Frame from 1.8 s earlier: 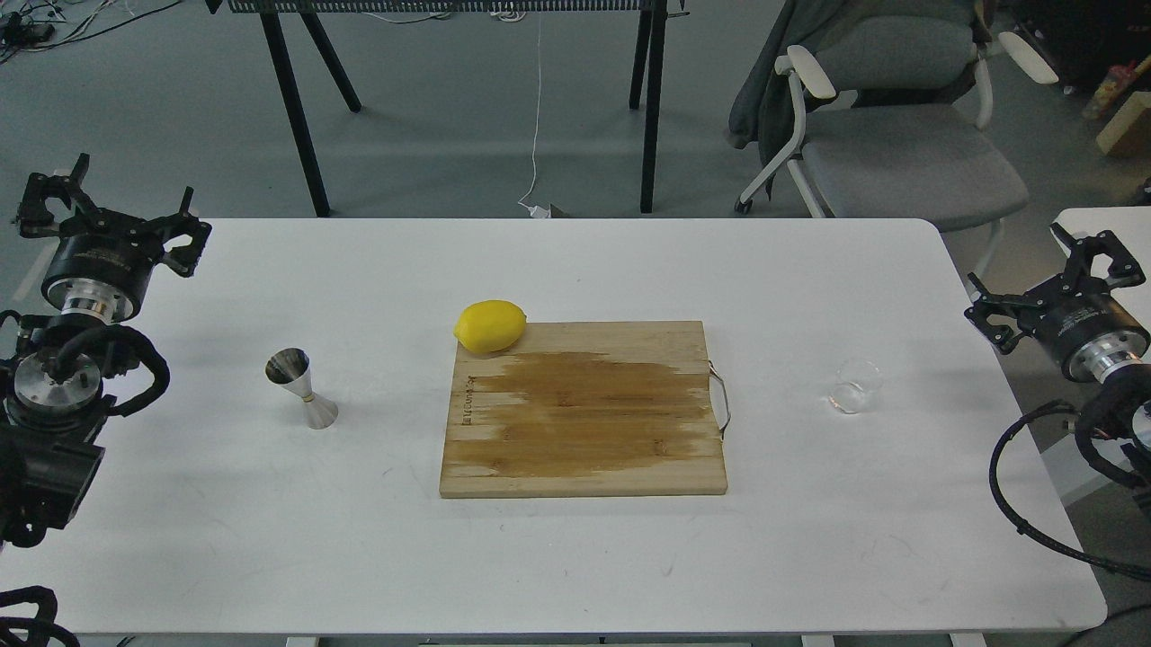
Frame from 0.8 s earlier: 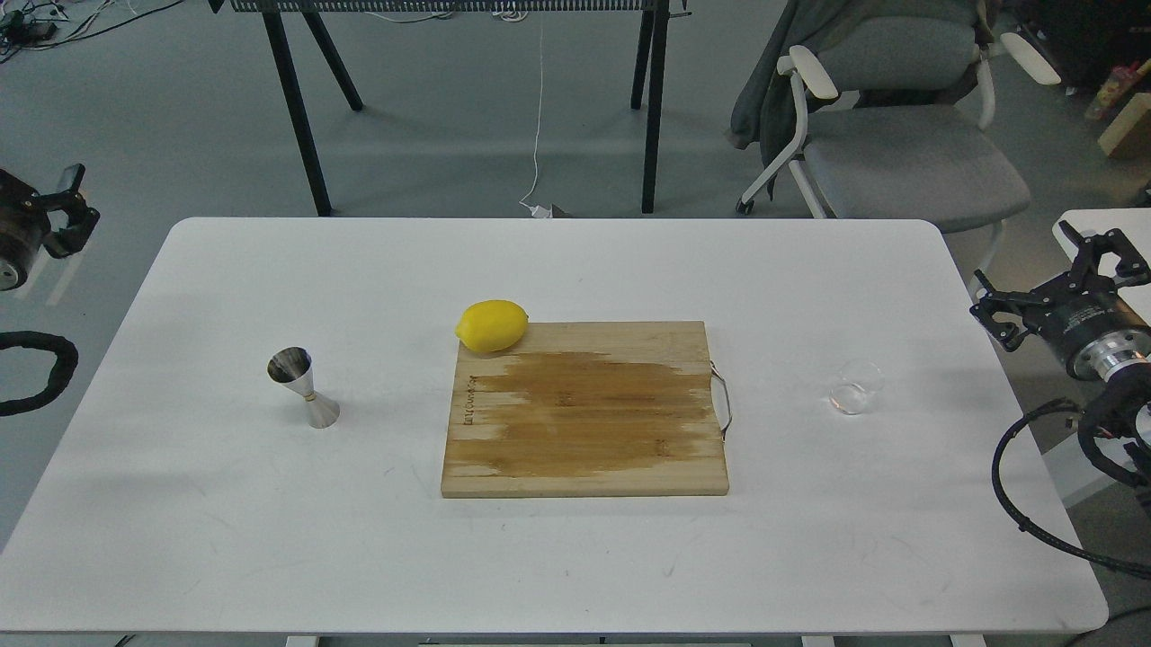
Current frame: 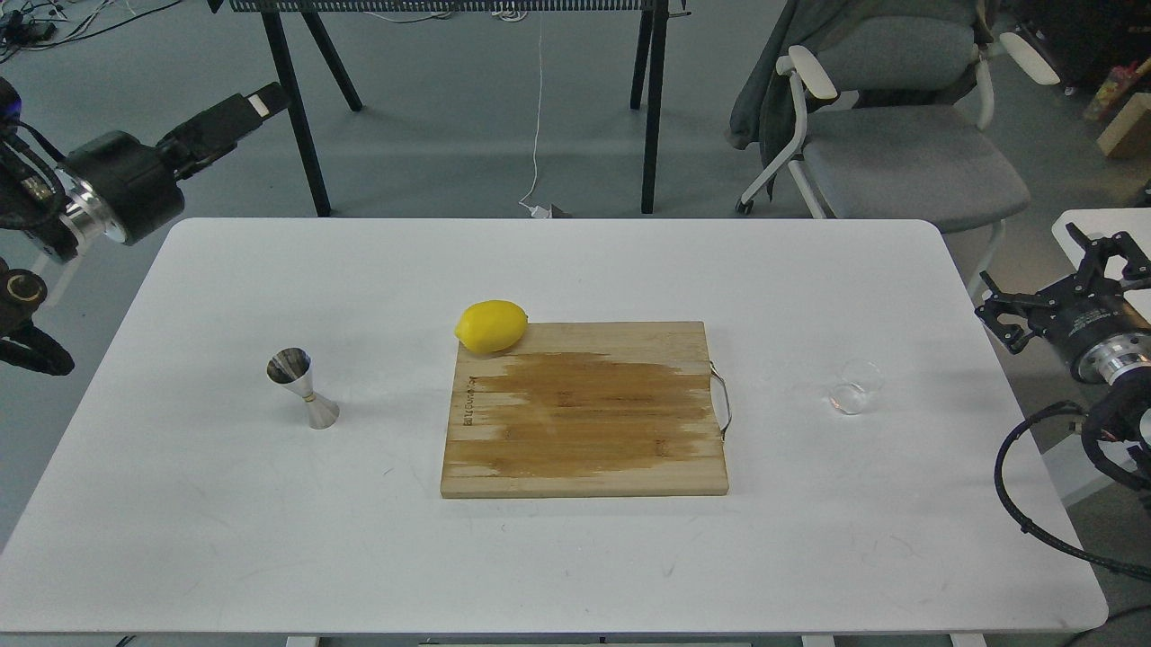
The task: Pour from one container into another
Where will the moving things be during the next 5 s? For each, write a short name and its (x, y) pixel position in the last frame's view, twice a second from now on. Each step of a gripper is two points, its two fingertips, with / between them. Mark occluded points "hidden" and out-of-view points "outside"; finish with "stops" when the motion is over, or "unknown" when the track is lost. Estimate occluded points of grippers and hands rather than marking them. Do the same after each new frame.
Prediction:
steel double-cone jigger: (302, 388) (302, 388) (302, 388) (302, 388) (302, 388) (302, 388) (302, 388) (331, 371) (491, 273) (626, 270) (606, 311)
robot's left gripper: (283, 102)/(245, 124) (235, 212)/(181, 213) (287, 379)/(226, 358) (286, 429)/(225, 417) (321, 414)/(262, 404) (349, 395)/(291, 386) (360, 377)/(308, 371) (329, 375)/(322, 374) (354, 152)/(349, 151) (665, 263)/(661, 260) (651, 398)/(647, 395)
robot's right gripper: (1069, 231)/(988, 274) (1074, 241)/(993, 283) (1082, 260)/(1002, 301) (1085, 260)/(1004, 300) (1086, 261)/(1005, 301) (1087, 261)/(1006, 301) (1089, 265)/(1008, 305) (1087, 265)/(1006, 305) (1086, 266)/(1006, 306) (1088, 273)/(1008, 313) (1082, 290)/(1003, 329)

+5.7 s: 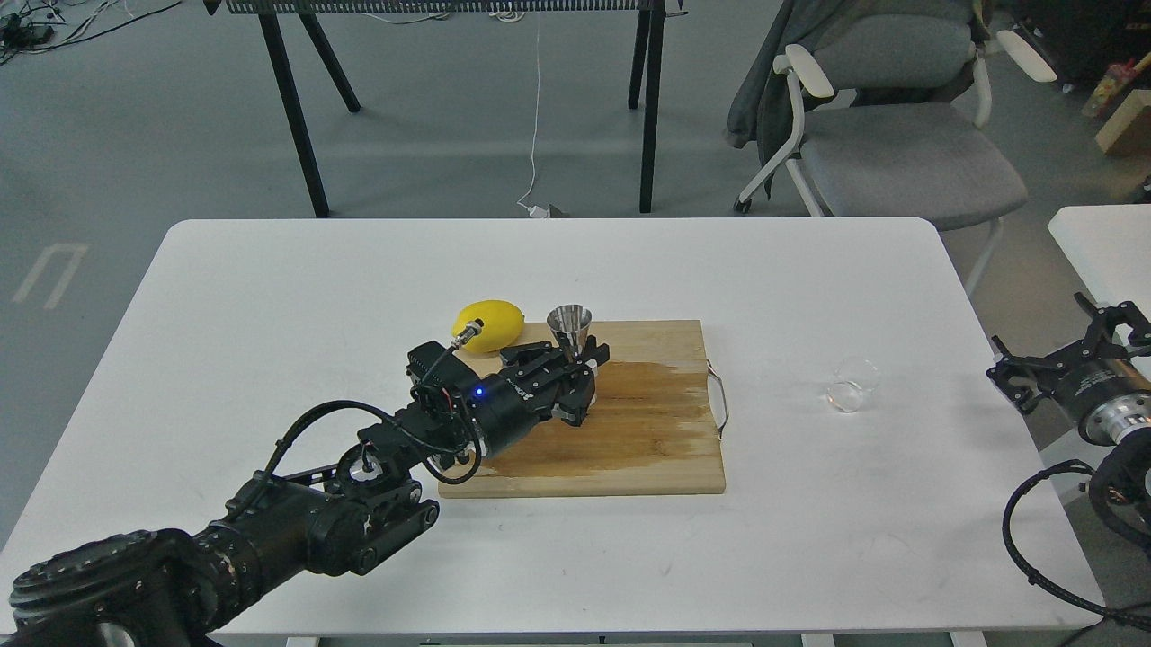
steel double-cone jigger: (575, 356) (575, 358) (578, 382) (580, 396) (582, 402) stops
robot's left gripper: (603, 352)/(599, 349) (604, 353)/(599, 350) (614, 382)/(599, 369) (610, 388)/(592, 373) (625, 406)/(580, 368) (629, 429)/(582, 389) (628, 429)/(581, 390) (611, 436)/(563, 398) (568, 435)/(522, 398) (413, 397)/(367, 373) (338, 358)/(319, 401)

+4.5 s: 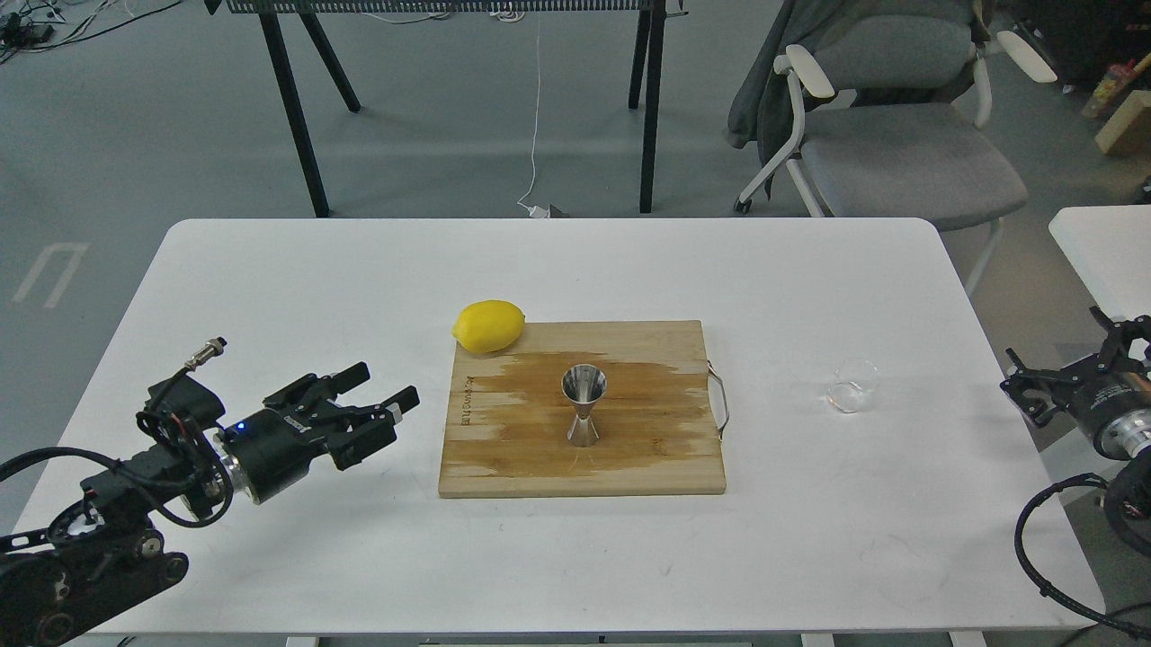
robot's left gripper: (411, 396)/(365, 373) (334, 352)/(317, 396) (151, 174)/(208, 246) (133, 189)/(207, 253) (129, 207)/(200, 269) (127, 213)/(198, 275) (120, 219)/(191, 279) (117, 225)/(187, 284) (108, 229)/(178, 288) (108, 234)/(178, 292) (101, 236)/(171, 294)
robot's right gripper: (1095, 314)/(1015, 351) (1078, 297)/(999, 334) (986, 252)/(911, 293) (954, 306)/(879, 328) (924, 367)/(856, 378) (910, 375)/(845, 385) (891, 391)/(827, 400) (884, 381)/(823, 390) (866, 384)/(818, 392) (860, 384)/(824, 390) (858, 380)/(824, 387)

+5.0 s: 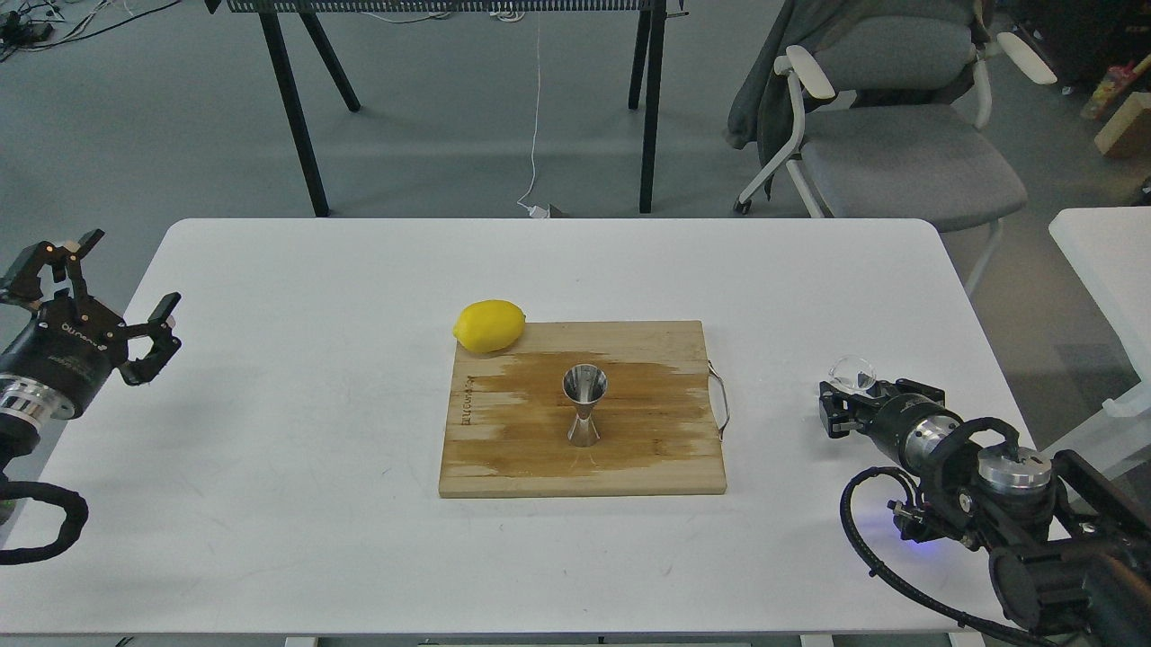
small clear glass cup: (849, 385) (809, 295) (688, 270) (647, 300) (617, 327) (608, 335) (595, 343) (592, 342) (582, 345) stops
robot's right gripper: (858, 380)/(824, 387) (816, 284)/(781, 305) (693, 239)/(669, 279) (632, 272)/(625, 313) (614, 288)/(610, 329) (603, 301)/(603, 340) (587, 308)/(591, 346) (584, 305)/(591, 341) (572, 310)/(581, 346) (564, 310)/(577, 344) (564, 304)/(578, 336)

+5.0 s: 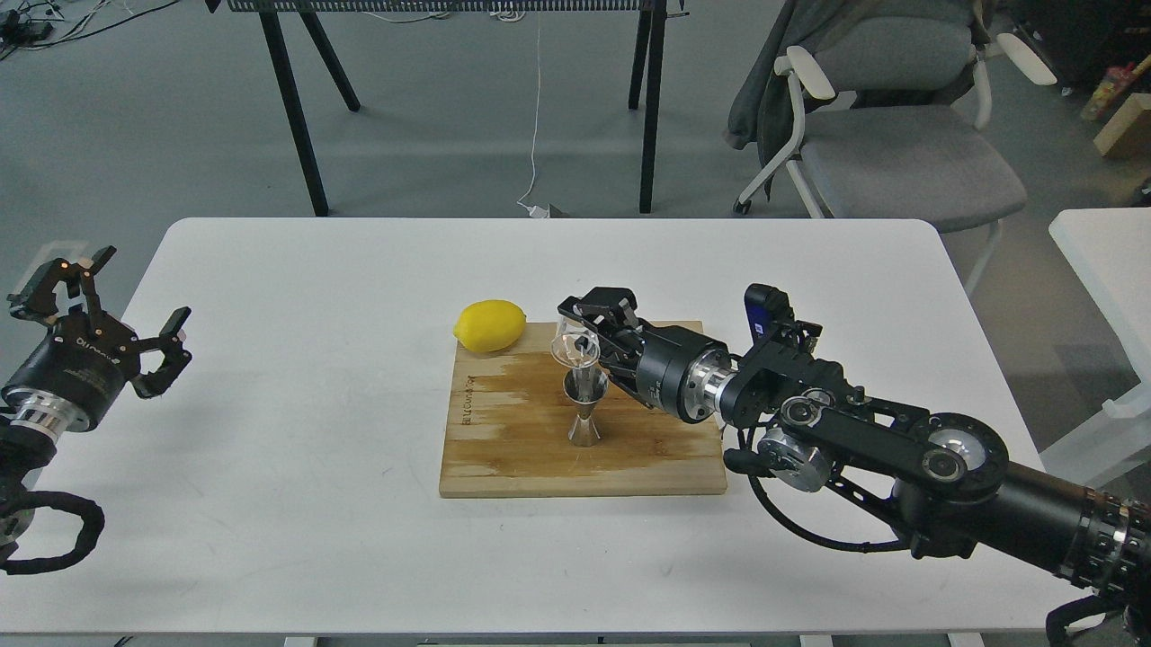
small clear glass cup: (577, 340) (572, 347) (576, 344) (584, 346) (585, 349) (581, 354) (579, 356) (578, 357) (576, 351) (579, 343) (645, 275)
robot's right gripper: (564, 304)/(578, 337) (558, 312)/(574, 343) (563, 313)/(580, 343) (572, 308)/(591, 337) (570, 314)/(590, 341) (562, 321)/(585, 345) (559, 320)/(583, 343) (555, 327)/(581, 347) (554, 322)/(581, 341) (554, 315)/(580, 335) (609, 226)/(619, 263)

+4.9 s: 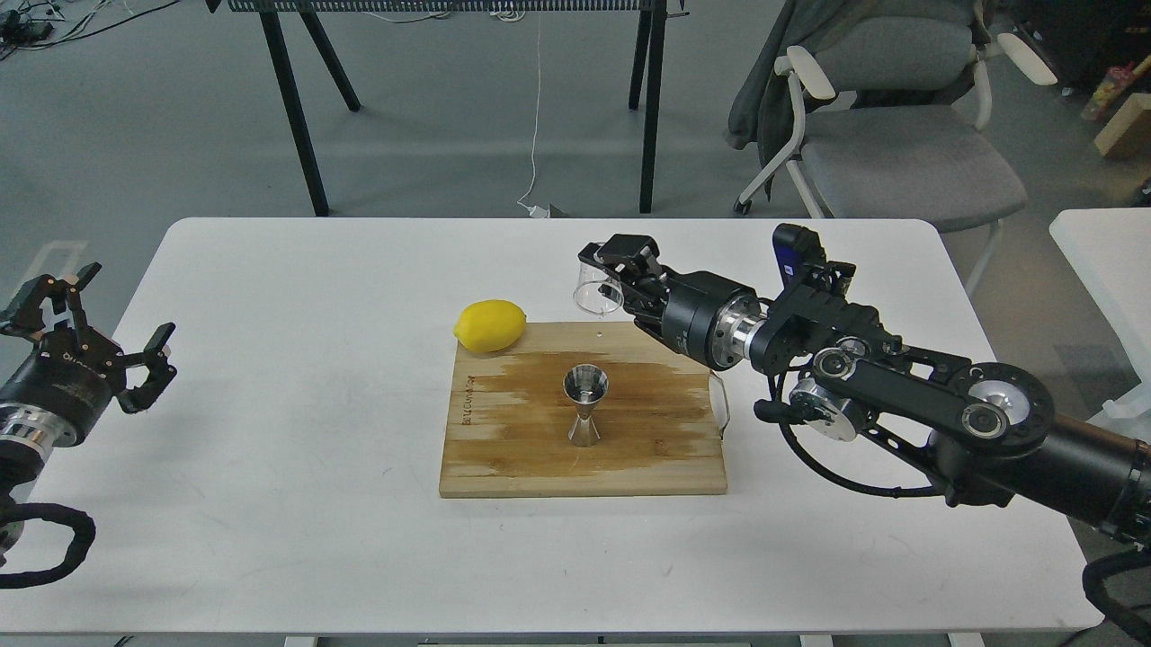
small clear glass cup: (599, 288) (794, 236) (882, 359) (865, 383) (860, 388) (860, 388) (858, 387) (860, 390) (858, 390) (848, 392) (841, 392)
robot's left gripper: (98, 269)/(165, 324) (116, 284)/(181, 337) (136, 288)/(199, 340) stops
robot's right gripper: (581, 258)/(598, 288) (798, 205)/(769, 240) (900, 357)/(861, 362) (874, 380)/(837, 383) (871, 384)/(834, 388) (872, 388)/(835, 392) (877, 387)/(831, 391) (887, 391)/(824, 397) (887, 391)/(822, 397) (878, 390)/(811, 398) (870, 390)/(803, 399)

